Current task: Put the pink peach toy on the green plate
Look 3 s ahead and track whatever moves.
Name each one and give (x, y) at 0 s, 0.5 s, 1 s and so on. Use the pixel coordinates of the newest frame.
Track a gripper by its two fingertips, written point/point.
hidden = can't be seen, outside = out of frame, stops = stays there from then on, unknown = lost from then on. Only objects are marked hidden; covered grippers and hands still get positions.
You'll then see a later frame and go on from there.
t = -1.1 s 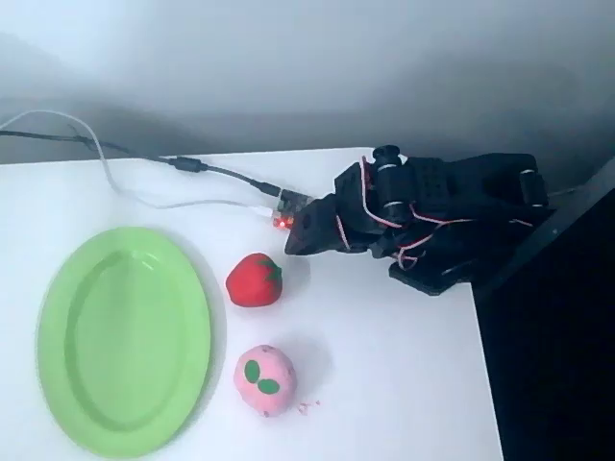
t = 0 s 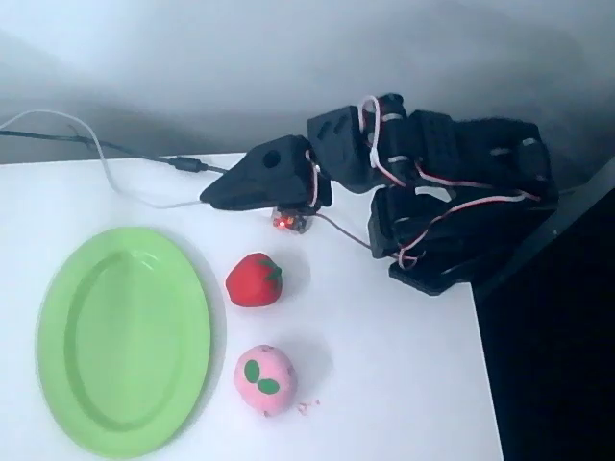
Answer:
pink peach toy: (265, 380) (266, 382) (267, 391) (158, 328) (141, 334) (148, 334) (154, 329)
black robot gripper: (201, 199)/(212, 206) (295, 397)/(313, 368) (269, 416)/(284, 365) (143, 337)/(184, 322) (120, 342)/(174, 327) (186, 294)/(223, 286) (268, 227)/(281, 230)

